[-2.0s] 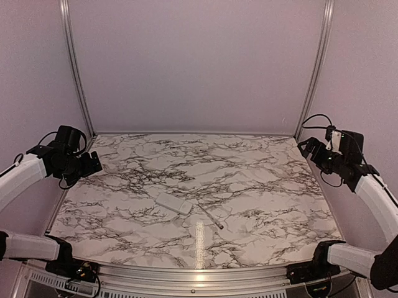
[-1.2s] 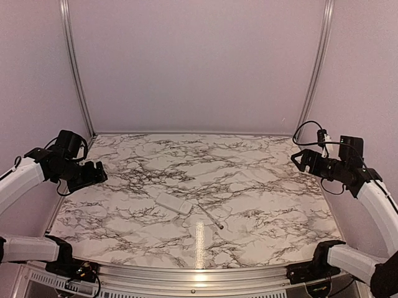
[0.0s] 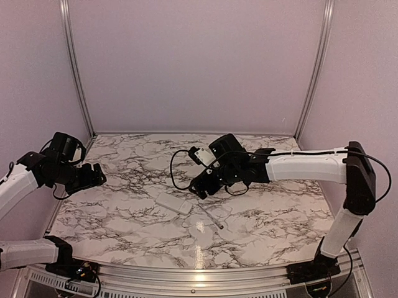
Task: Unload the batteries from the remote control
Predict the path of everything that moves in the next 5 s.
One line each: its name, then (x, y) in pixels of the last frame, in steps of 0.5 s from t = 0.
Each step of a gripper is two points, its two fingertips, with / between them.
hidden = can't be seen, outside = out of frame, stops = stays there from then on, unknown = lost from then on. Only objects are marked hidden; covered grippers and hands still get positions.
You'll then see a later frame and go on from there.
white remote control: (173, 204) (173, 204) (173, 204) (173, 204) (173, 204) (173, 204) (174, 204) (174, 204) (175, 202) (173, 190) (176, 182)
robot's left gripper: (85, 186)/(106, 179) (83, 184)/(104, 177) (82, 182)/(103, 176) (83, 183)/(103, 177) (84, 183)/(104, 177) (84, 184)/(104, 177) (86, 184)/(105, 178) (87, 185)/(107, 179) (90, 187)/(109, 181) (99, 187)/(117, 180) (114, 178)/(126, 168)
robot's right gripper: (190, 189)/(206, 176) (175, 202)/(187, 185) (176, 215)/(184, 195) (175, 218)/(183, 199) (175, 209)/(185, 191) (177, 214)/(185, 198) (178, 213)/(184, 200) (178, 213)/(183, 202) (180, 212)/(186, 201) (178, 201)/(184, 190) (182, 192)/(188, 181)

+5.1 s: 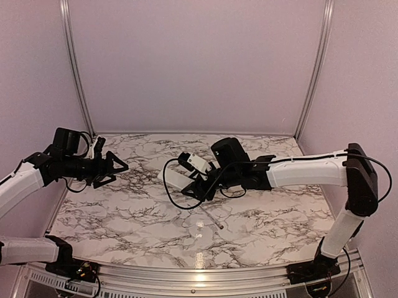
white remote control: (177, 181) (178, 175) (177, 175) (175, 175) (175, 173) (176, 170) (177, 163) (170, 161) (176, 157) stops
white battery cover: hidden (192, 181) (191, 181) (190, 180) (190, 178) (191, 175) (192, 169) (185, 167) (199, 164) (208, 192) (212, 204)
robot's left gripper: (116, 178)/(128, 168) (134, 175)/(143, 163) (153, 176)/(161, 164) (162, 173)/(167, 164) (165, 173)/(167, 169) (165, 169)/(166, 166) (164, 162)/(165, 159) (158, 159)/(160, 157) (163, 158)/(164, 155) (164, 153)/(164, 150) (164, 158)/(165, 155)
robot's right gripper: (182, 192)/(189, 180) (184, 188)/(190, 176) (182, 189)/(188, 176) (181, 189)/(186, 176) (181, 187)/(186, 173) (178, 184)/(191, 161) (205, 168)/(222, 152) (210, 166)/(230, 161) (208, 156)/(224, 157) (205, 150)/(218, 156) (197, 157)/(206, 162)

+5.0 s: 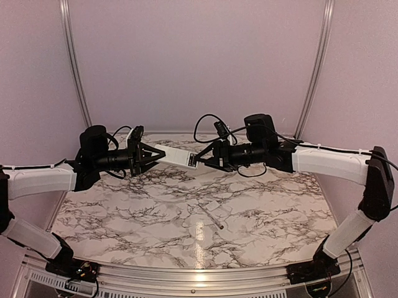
white remote control: (177, 156) (176, 161) (170, 195) (168, 211) (168, 215) (166, 217) stops
robot's left gripper: (164, 158)/(165, 154) (164, 159)/(165, 156) (160, 194)/(161, 191) (157, 212)/(159, 210) (159, 214)/(160, 212) (154, 220)/(157, 217) (148, 219)/(156, 213) (136, 214)/(150, 208) (129, 206)/(146, 202) stops
robot's right gripper: (197, 157)/(206, 162) (198, 157)/(207, 160) (218, 183)/(230, 182) (228, 198)/(240, 194) (231, 204)/(243, 200) (229, 206)/(241, 201) (227, 212)/(240, 206) (221, 209)/(235, 201) (214, 225)/(224, 216) (215, 231)/(222, 224) (211, 228)/(215, 224)

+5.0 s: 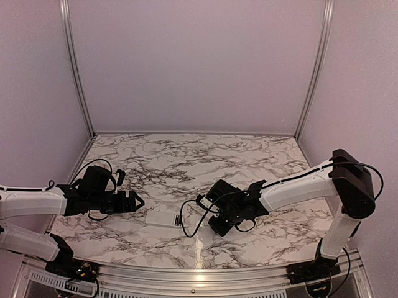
thin clear-handled screwdriver: (209, 217) (208, 216) (203, 206) (195, 186) (193, 174) (194, 172) (195, 170) (195, 169) (194, 164) (193, 150) (190, 140)
robot's left gripper: (127, 205)/(144, 203) (129, 192)/(146, 189) (143, 188)/(157, 184) (157, 174)/(164, 164) (172, 165)/(177, 155) (178, 161)/(180, 155) (180, 158)/(181, 157) (181, 157)/(181, 157) (180, 149)/(180, 149) (175, 139)/(175, 138) (170, 133)/(170, 132)
robot's right gripper: (212, 227)/(215, 224) (214, 228)/(216, 225) (212, 218)/(215, 216) (203, 194)/(205, 192) (201, 182)/(203, 179) (202, 181)/(204, 178) (203, 180)/(205, 177) (201, 181)/(211, 170) (207, 160)/(227, 149) (213, 141)/(228, 144) (217, 126)/(224, 136)

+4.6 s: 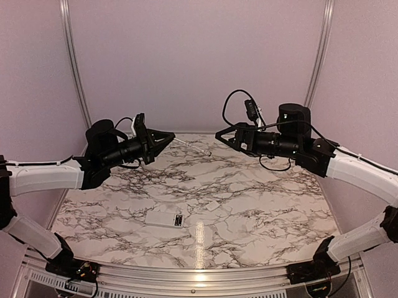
thin clear-handled screwdriver: (192, 147) (190, 138) (190, 134) (193, 137) (195, 136) (195, 135) (195, 138) (195, 139) (200, 143) (205, 159) (209, 180)
robot's left gripper: (174, 136)/(174, 136) (169, 130)/(169, 130) (170, 127)/(170, 126) (175, 129)/(175, 129) (176, 129)/(176, 128) (176, 128)/(175, 128) (175, 130)/(175, 130) (174, 132)/(174, 132) (163, 146)/(160, 128) (143, 173)/(154, 162) (139, 199)/(156, 194)
robot's right gripper: (217, 135)/(229, 141) (216, 125)/(221, 137) (207, 130)/(209, 141) (203, 129)/(204, 139) (202, 132)/(202, 139) (201, 136)/(201, 140) (201, 135)/(201, 140) (201, 137)/(201, 140) (205, 141)/(206, 143) (213, 156)/(215, 157) (211, 179)/(214, 180)

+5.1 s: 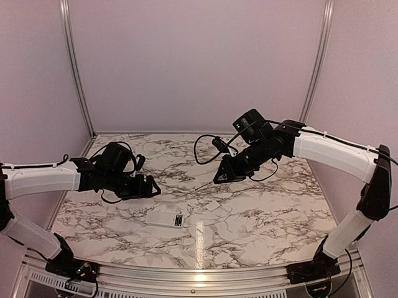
white remote control: (165, 219) (165, 219) (165, 219) (165, 219) (165, 219) (166, 217) (172, 213) (178, 209) (181, 207) stops
thin clear-handled screwdriver: (210, 183) (225, 189) (237, 195) (239, 193) (238, 191) (238, 190) (235, 188) (226, 181) (218, 181) (215, 193) (212, 196)
robot's left gripper: (143, 194)/(160, 192) (151, 183)/(159, 202) (154, 202)/(151, 222) (155, 207)/(151, 226) (159, 207)/(156, 225) (160, 212)/(157, 224) (164, 208)/(162, 221) (170, 201)/(168, 216) (173, 201)/(171, 216) stops
robot's right gripper: (215, 181)/(217, 181) (230, 189)/(232, 188) (243, 195)/(245, 194) (246, 192)/(248, 192) (245, 192)/(247, 192) (243, 190)/(245, 190) (241, 187)/(243, 186) (228, 182)/(229, 180) (223, 181)/(223, 177) (220, 192)/(220, 189) (219, 196)/(219, 193)

